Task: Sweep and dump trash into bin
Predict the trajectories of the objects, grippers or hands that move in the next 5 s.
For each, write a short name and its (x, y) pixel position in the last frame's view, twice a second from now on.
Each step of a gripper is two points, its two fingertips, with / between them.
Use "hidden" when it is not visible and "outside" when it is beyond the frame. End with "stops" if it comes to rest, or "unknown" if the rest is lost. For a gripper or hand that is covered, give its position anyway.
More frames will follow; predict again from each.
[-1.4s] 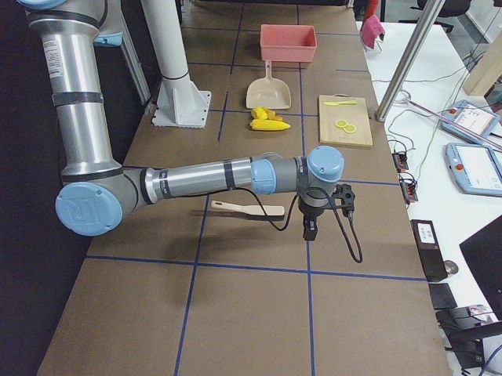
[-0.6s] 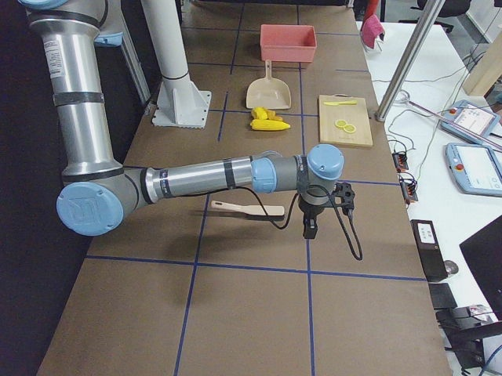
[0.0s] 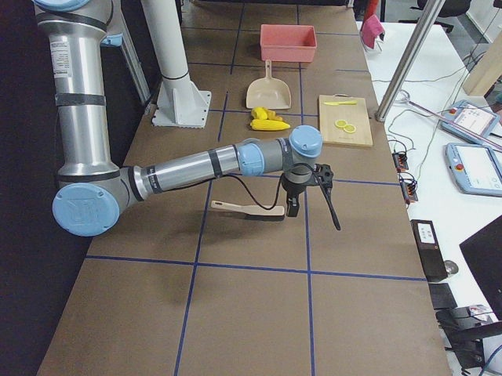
beige hand brush with black bristles: (253, 211) (253, 211) (253, 211) (253, 211) (253, 211) (261, 195) (272, 175) (280, 160) (278, 153) (275, 146) (270, 141)
robot's left gripper: outside/(292, 1) (300, 11)/(293, 17) (306, 24)/(296, 28) (306, 32)/(296, 36) (301, 43)/(290, 47) (295, 55)/(281, 57) (285, 65)/(269, 66) (278, 71)/(263, 71) (275, 73)/(260, 73) (272, 75)/(264, 75) (273, 75)/(268, 75)
robot's right gripper: (288, 191)/(290, 215) (259, 186)/(258, 207) (244, 192)/(242, 212) (237, 199)/(235, 216) (232, 204)/(231, 216) (231, 202)/(231, 207) (247, 175)/(247, 181) (257, 158)/(257, 163) (258, 148)/(258, 153) (254, 145)/(254, 149) (247, 139)/(247, 143)

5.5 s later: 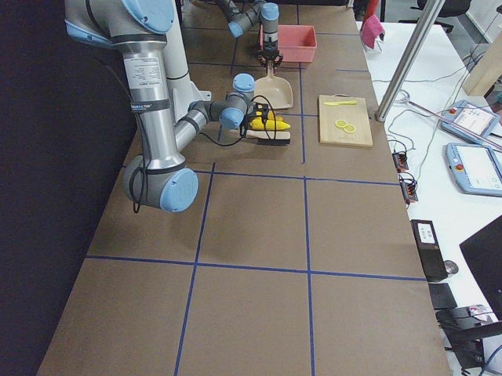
beige hand brush with black bristles: (264, 136) (262, 134) (263, 125) (268, 118) (274, 113) (283, 112) (297, 126) (298, 133) (299, 141) (300, 146) (300, 146)
beige dustpan: (271, 91) (270, 93) (270, 99) (271, 100) (273, 100) (280, 95) (301, 74) (303, 51) (304, 27) (305, 11) (303, 10)
yellow toy corn cob: (270, 125) (270, 125) (269, 118) (271, 111) (273, 104) (279, 94) (296, 75) (298, 53) (300, 30) (300, 21) (294, 38)
round yellow toy food: (259, 114) (259, 114) (255, 111) (257, 107) (261, 102) (269, 93) (287, 74) (290, 50) (293, 27) (294, 13) (292, 18)
orange-brown toy ginger piece: (273, 116) (273, 116) (274, 112) (278, 107) (283, 102) (292, 94) (311, 76) (313, 52) (315, 28) (314, 14) (308, 20)
robot's left gripper: (274, 73)/(269, 73) (274, 74)/(269, 74) (274, 80)/(268, 80) (275, 85)/(269, 85) (277, 85)/(271, 86) (278, 85)/(273, 86) (295, 59)/(290, 60) (305, 18)/(299, 19) outside outside outside
robot's right gripper: (244, 132)/(244, 137) (242, 130)/(241, 134) (241, 123)/(241, 127) (242, 111)/(242, 115) (247, 106)/(246, 110) (258, 102)/(257, 107) (271, 121)/(270, 126) (274, 138)/(273, 144) (274, 141)/(273, 146) stops

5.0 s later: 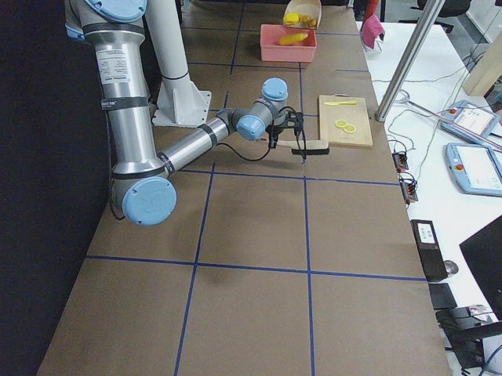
beige hand brush with black bristles: (300, 146) (300, 146) (300, 148) (301, 150) (302, 154) (302, 156) (300, 159) (287, 176) (273, 192) (260, 209) (259, 213)
beige dustpan: (303, 10) (303, 9) (310, 10) (312, 19) (290, 58) (273, 82) (260, 91) stops
round yellow toy food: (292, 18) (283, 36) stops
orange-brown toy ginger piece: (307, 20) (298, 41) stops
robot's left gripper: outside outside outside outside (298, 40)/(292, 41) (277, 64)/(271, 64) (266, 73)/(261, 72) (267, 74)/(260, 73) (284, 54)/(268, 57) (302, 27)/(287, 32) (304, 21)/(289, 26)
robot's right gripper: (274, 143)/(274, 148) (274, 142)/(274, 148) (274, 142)/(273, 148) (275, 147)/(274, 153) (275, 151)/(274, 156) (275, 152)/(274, 157) (275, 153)/(274, 158) (275, 152)/(275, 158) (258, 175)/(257, 181) (234, 201)/(232, 207) (234, 210)/(233, 216)

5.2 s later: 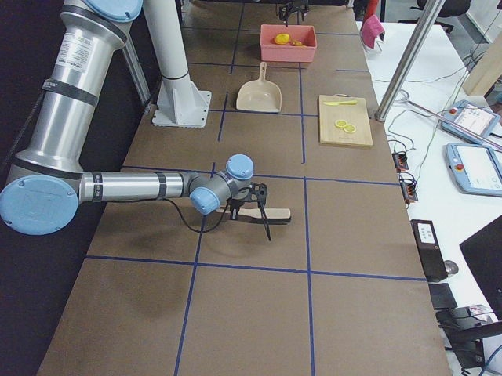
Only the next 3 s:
robot's left gripper: (304, 21)/(289, 26) (304, 20)/(289, 26) (308, 2)/(295, 9) outside outside outside outside
robot's right gripper: (235, 210)/(234, 216) (236, 204)/(235, 217) (256, 189)/(253, 212) (273, 202)/(272, 228) (286, 209)/(287, 235) (289, 215)/(289, 242) (289, 216)/(290, 242)

